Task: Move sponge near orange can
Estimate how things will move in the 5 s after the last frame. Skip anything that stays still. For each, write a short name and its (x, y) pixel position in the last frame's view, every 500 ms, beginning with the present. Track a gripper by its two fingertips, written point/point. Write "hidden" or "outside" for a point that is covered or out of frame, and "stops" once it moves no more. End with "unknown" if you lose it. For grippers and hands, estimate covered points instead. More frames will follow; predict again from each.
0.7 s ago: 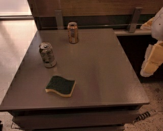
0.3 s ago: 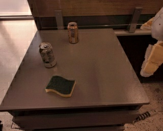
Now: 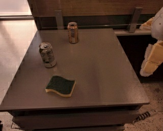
green and yellow sponge: (61, 86) (61, 86) (61, 86) (61, 86) (61, 86) (61, 86) (61, 86) (61, 86) (61, 88) (60, 90) (60, 92)
robot gripper: (140, 28)/(144, 75) (127, 36)/(134, 77) (111, 43)/(119, 83) (94, 50)/(103, 91) (87, 52)/(97, 93) (84, 57)/(91, 96) (77, 61)/(83, 99) (68, 65)/(74, 104) (62, 73)/(69, 107) (59, 80)/(67, 106) (60, 82)/(65, 105)

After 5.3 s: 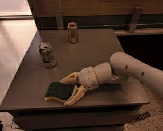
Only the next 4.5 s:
green and yellow sponge: (60, 93) (60, 93) (60, 93) (60, 93) (70, 78) (85, 56) (97, 36) (102, 31) (102, 32) (96, 36)
robot gripper: (60, 83)/(65, 105) (60, 83)/(65, 105) (60, 83)/(65, 105) (60, 83)/(65, 105) (70, 69)/(74, 89) (86, 49)/(86, 65) (100, 32)/(97, 46) (105, 27)/(101, 39) (105, 28)/(101, 38) (99, 32)/(95, 42)

